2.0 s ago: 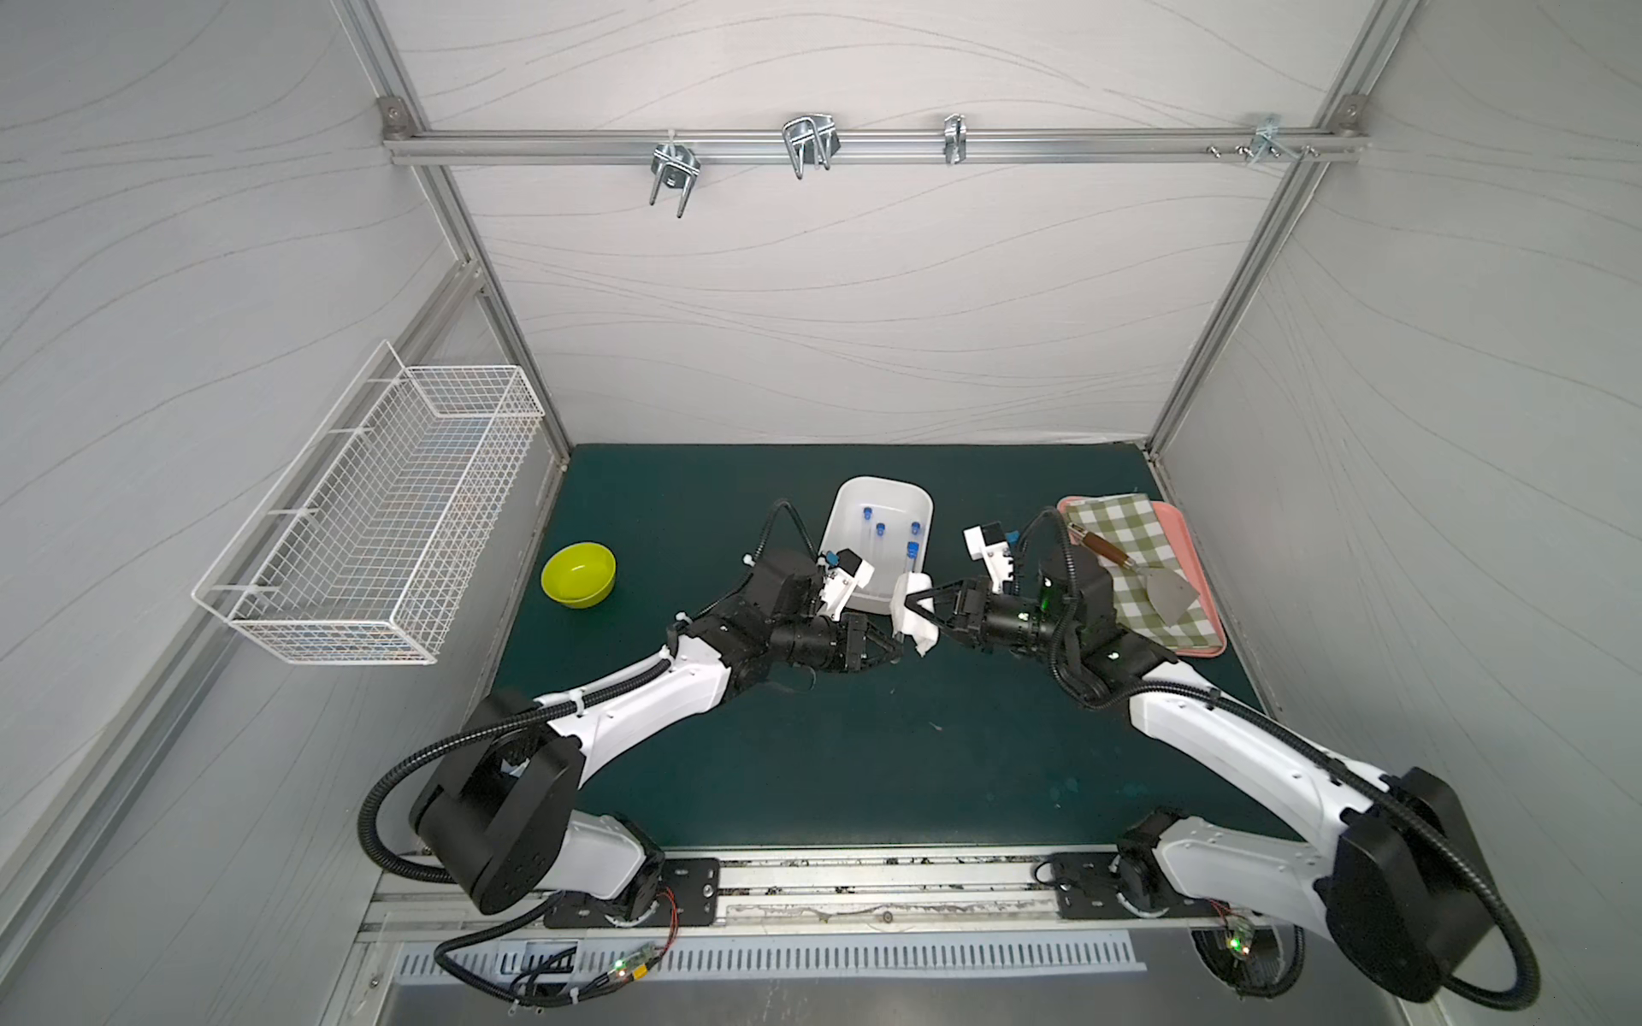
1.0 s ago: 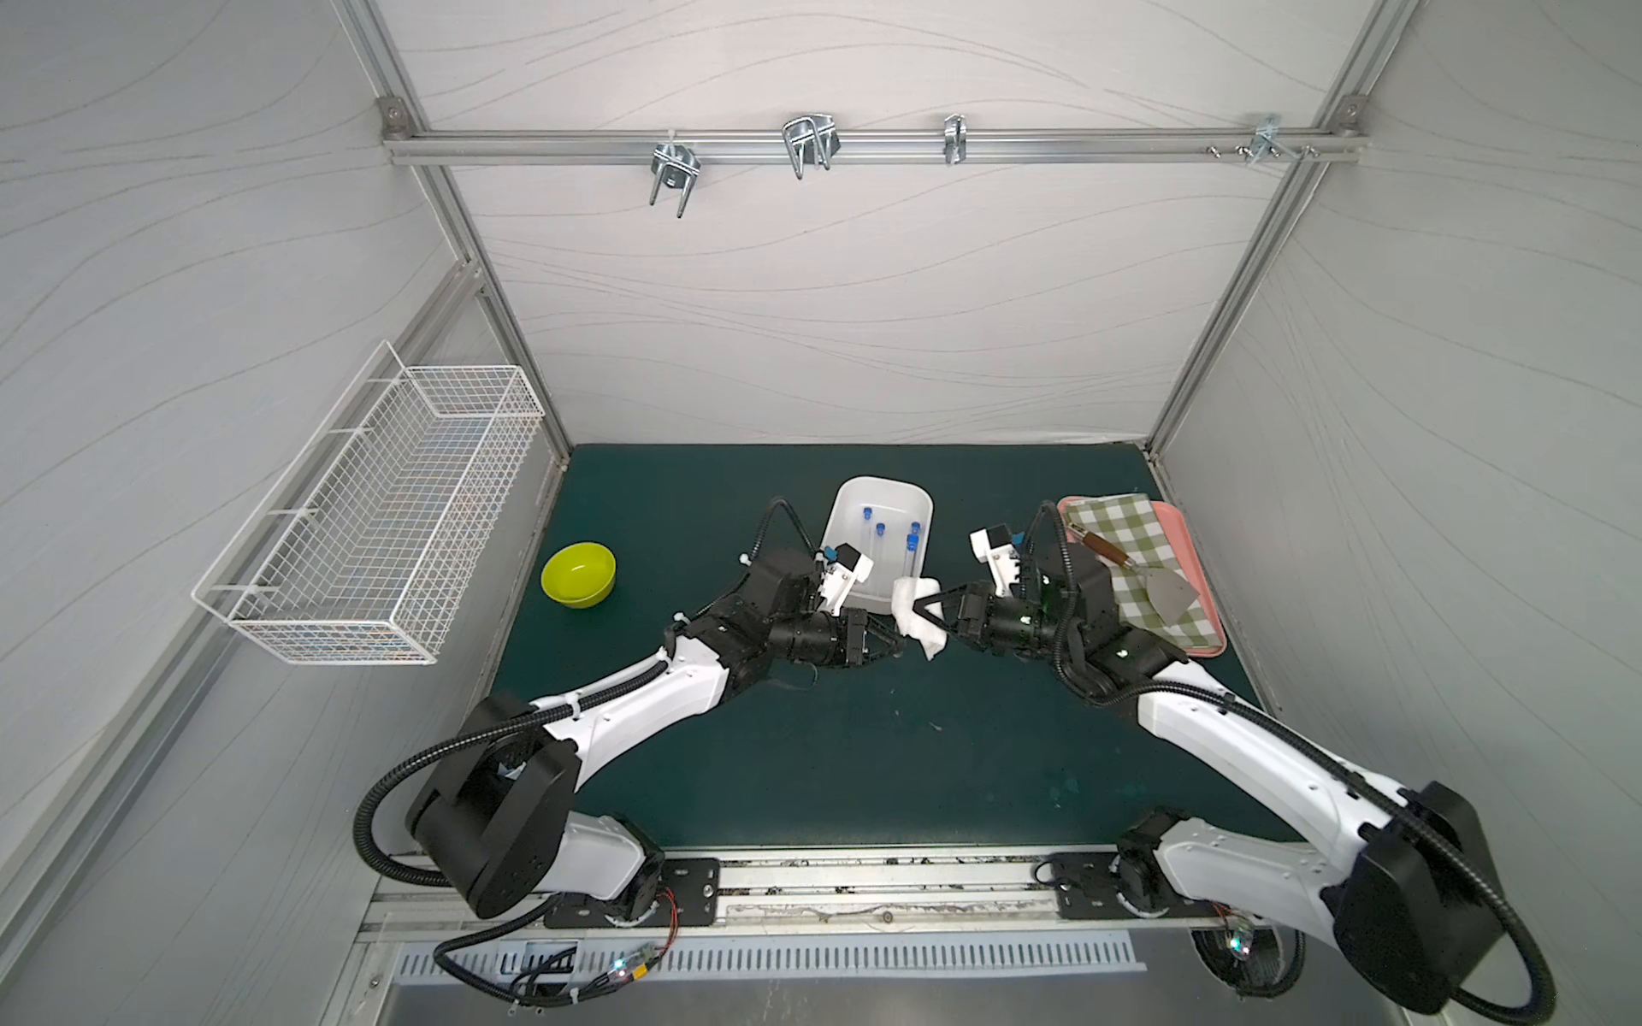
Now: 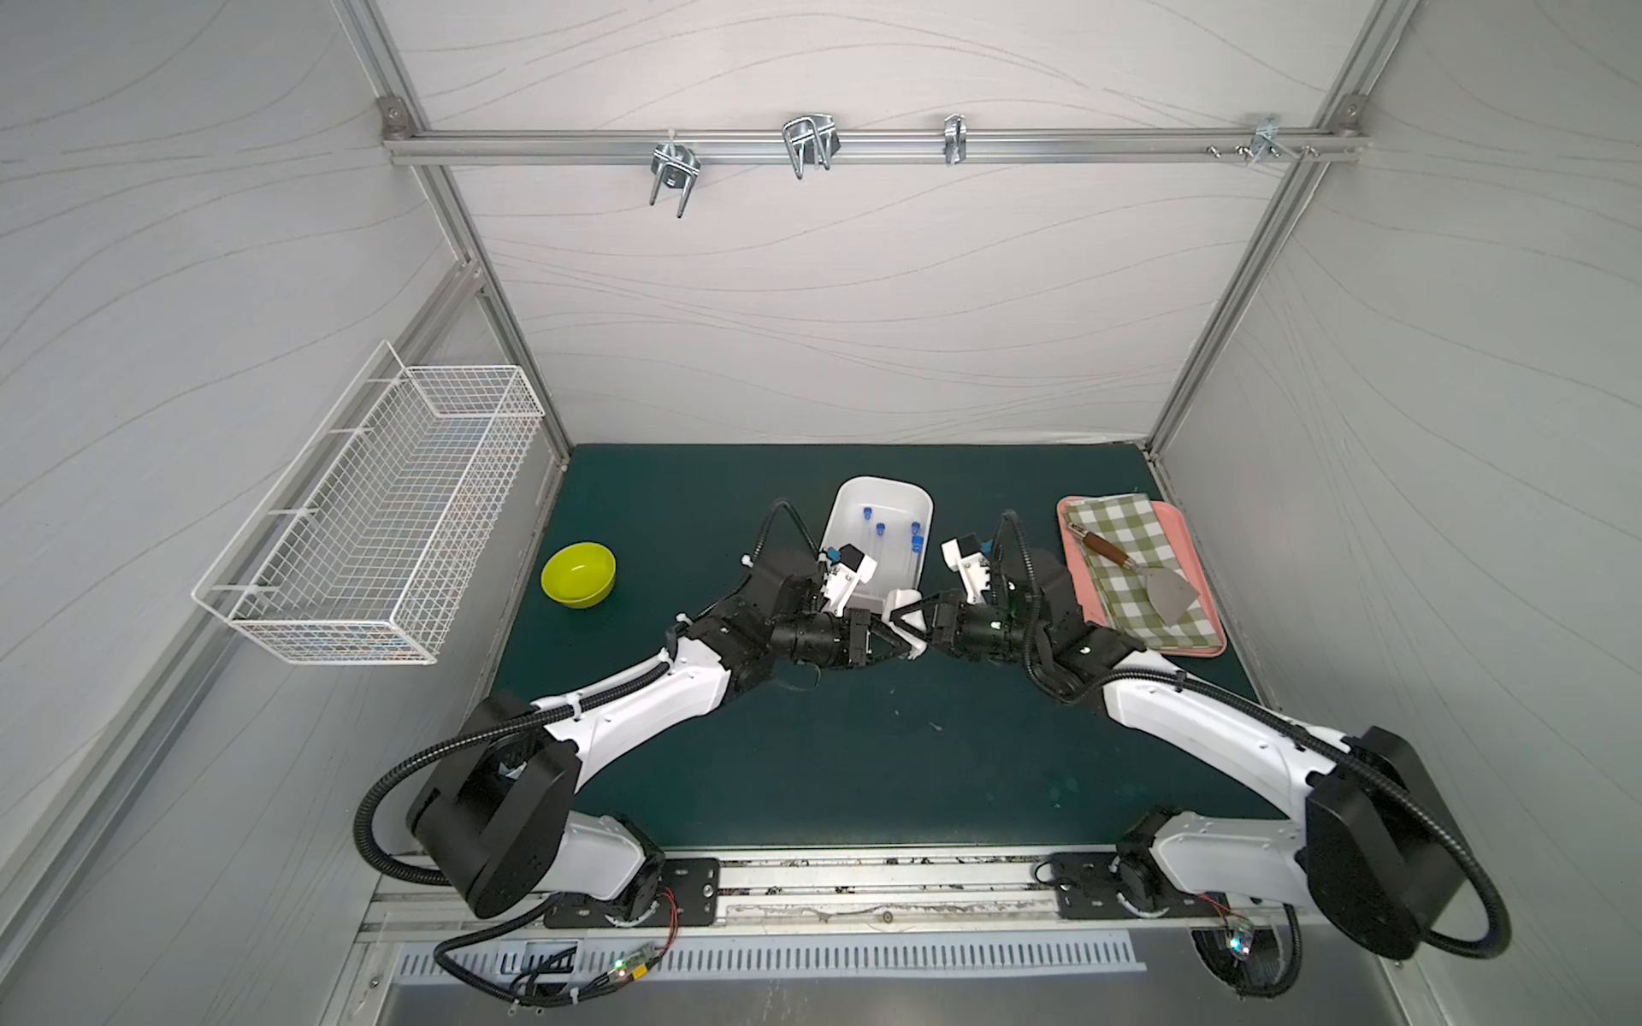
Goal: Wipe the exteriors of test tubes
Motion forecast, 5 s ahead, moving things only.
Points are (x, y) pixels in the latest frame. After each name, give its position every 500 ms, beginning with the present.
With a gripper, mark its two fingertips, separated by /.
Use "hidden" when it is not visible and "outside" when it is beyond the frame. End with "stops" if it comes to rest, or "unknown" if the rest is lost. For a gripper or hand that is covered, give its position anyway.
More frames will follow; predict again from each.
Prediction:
white wiping cloth: (903, 621) (909, 603) (911, 596) (906, 603) (917, 571) (905, 605) (905, 594) (897, 597) (893, 595) (900, 566) (888, 601)
right gripper: (890, 610)/(890, 618) (895, 593)/(895, 600) (896, 586)/(896, 594) (893, 593)/(893, 600) (903, 561)/(903, 569) (892, 595)/(892, 603) (890, 584)/(890, 591) (883, 587)/(883, 595) (878, 584)/(878, 593) (884, 555)/(884, 564) (875, 591)/(875, 599)

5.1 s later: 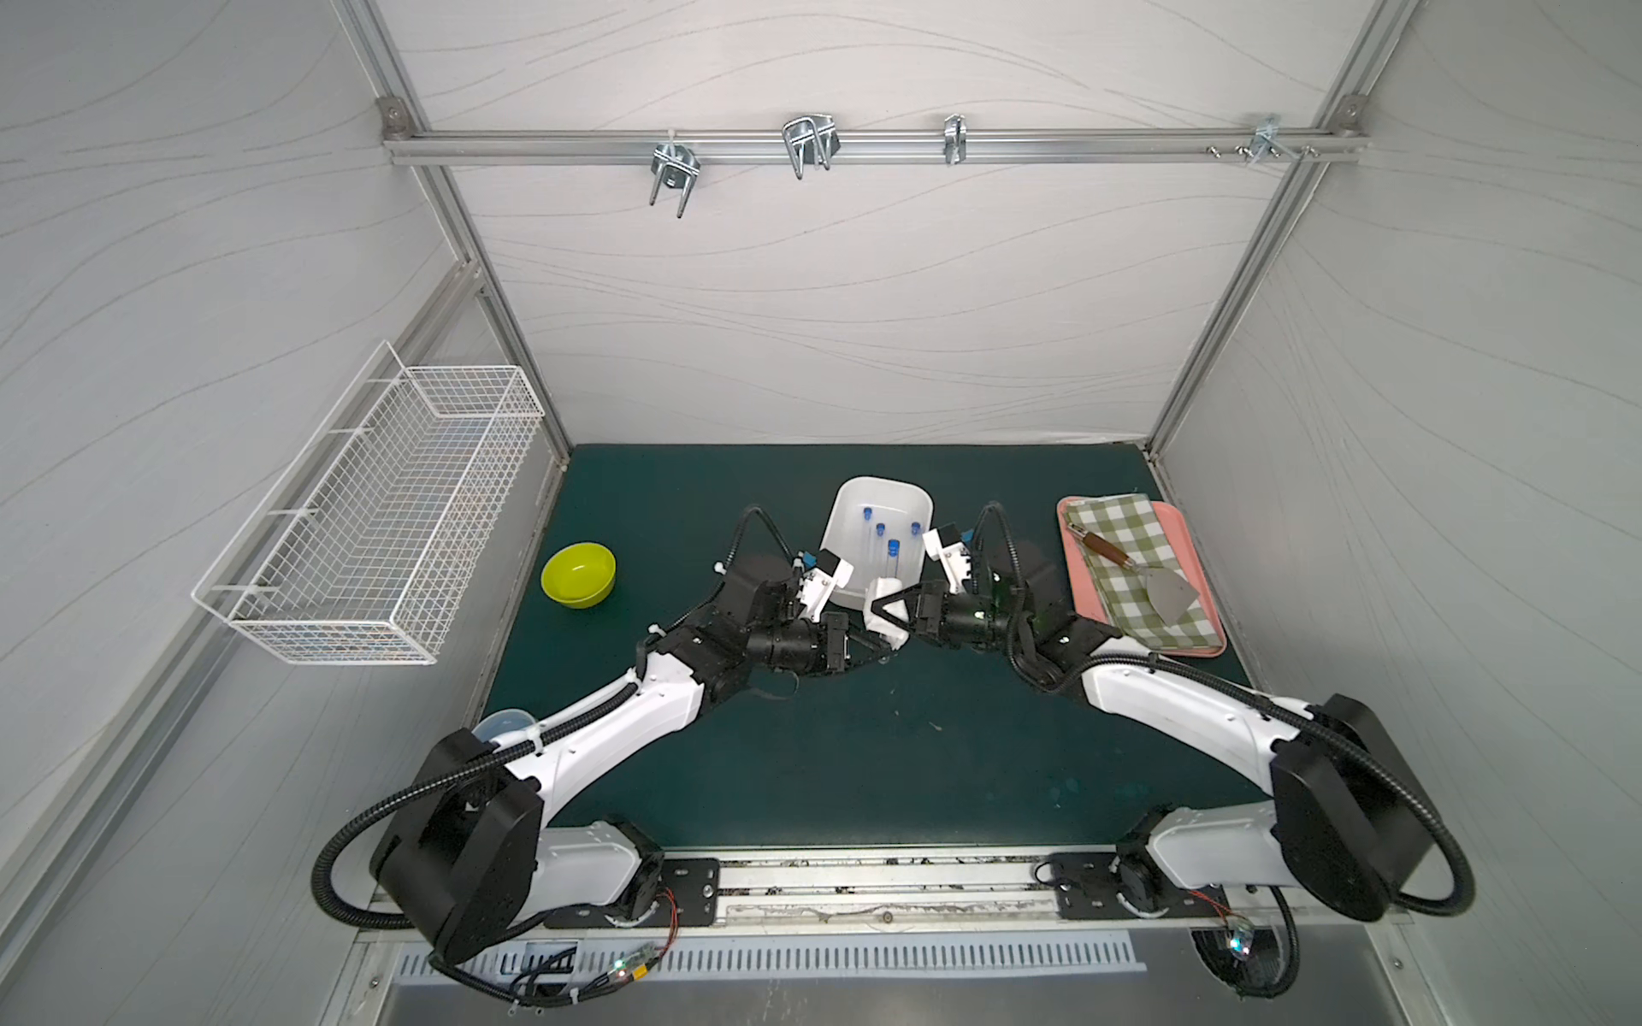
blue-capped test tube: (885, 593) (885, 584) (885, 586) (885, 587) (884, 554) (884, 536) (886, 549) stops
white wiping cloth: (885, 610) (889, 581) (909, 532) (926, 539) (943, 555) (954, 564) stops
left gripper: (885, 654)/(885, 644) (879, 643)/(879, 633) (875, 643)/(875, 633) (875, 644)/(875, 634) (878, 604)/(878, 594) (881, 578)/(881, 567) (884, 580)/(884, 570) (887, 576)/(887, 565) (886, 577)/(890, 564) (885, 577)/(890, 564) (865, 541)/(870, 525)
right gripper: (872, 600)/(872, 608) (872, 570)/(872, 578) (899, 517)/(899, 525) (934, 501)/(940, 513) (968, 553)/(973, 564) (992, 609)/(994, 620) (999, 635)/(1001, 648) stops

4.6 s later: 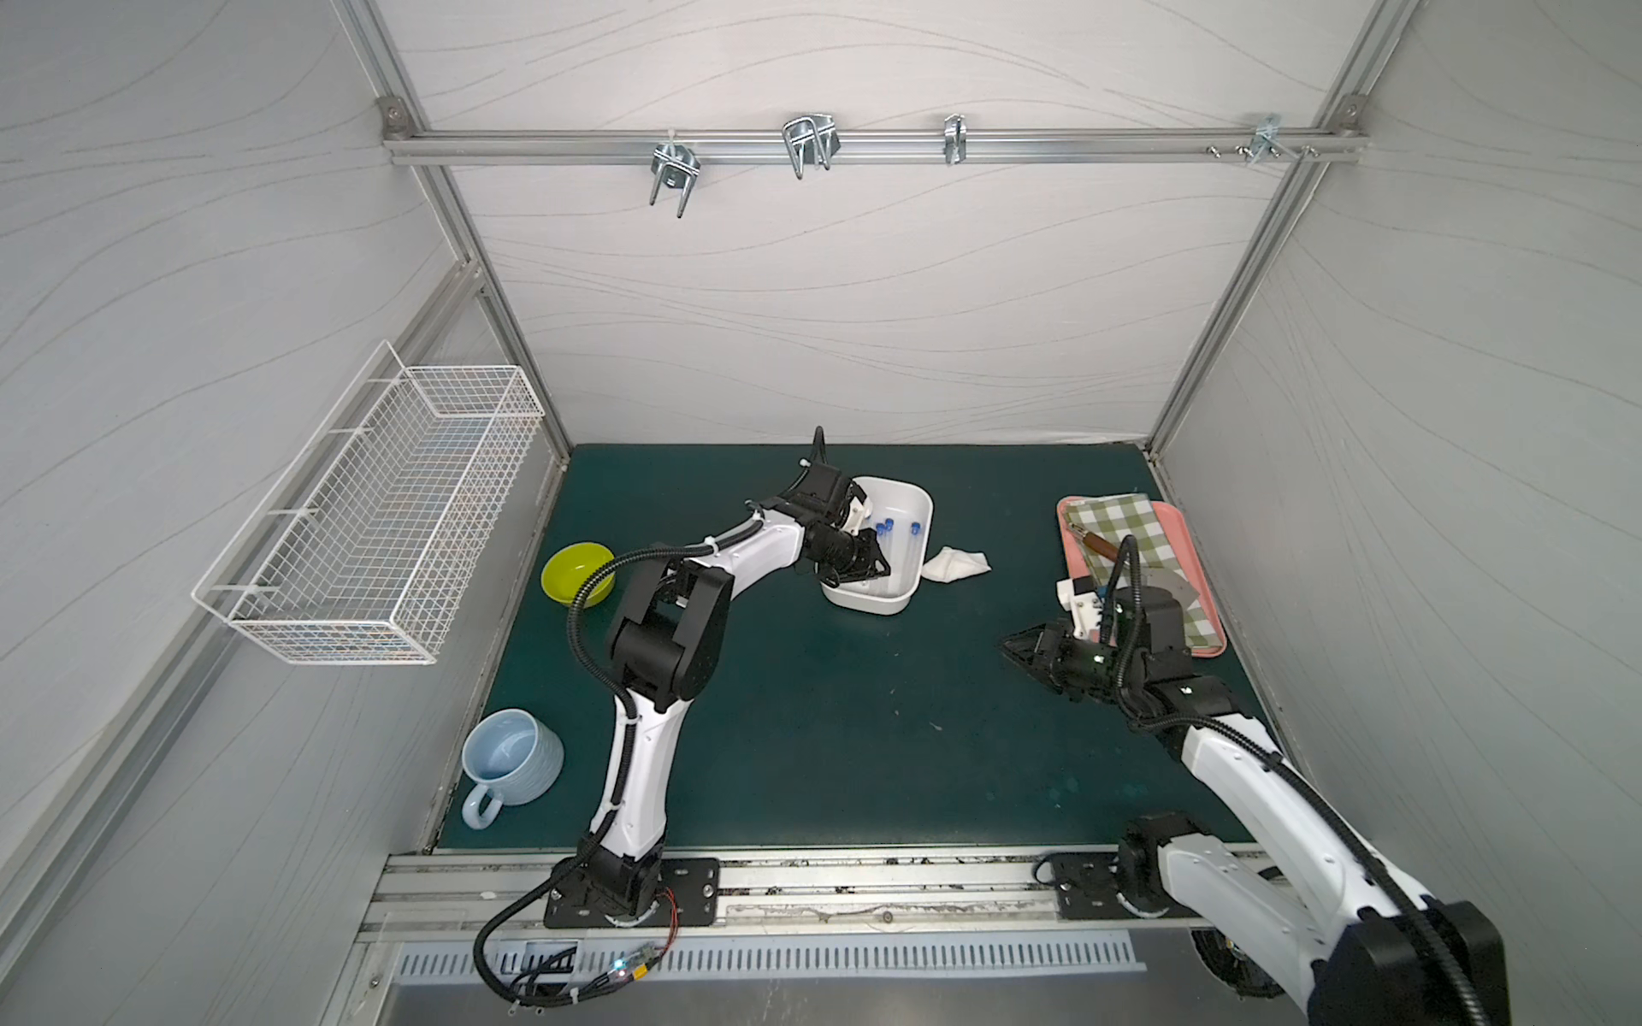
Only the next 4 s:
left gripper: (885, 577)/(890, 564) (859, 532)/(865, 515) (776, 574)/(774, 559) (686, 633)/(676, 619) (701, 626)/(698, 598) stops
right gripper: (1001, 639)/(1003, 652) (1003, 626)/(1007, 639) (1010, 614)/(1014, 634) (1020, 602)/(1023, 630) (1044, 592)/(1041, 620) (1039, 585)/(1036, 616) (1039, 585)/(1036, 616) (1038, 587)/(1036, 618) (1023, 620)/(1023, 653)

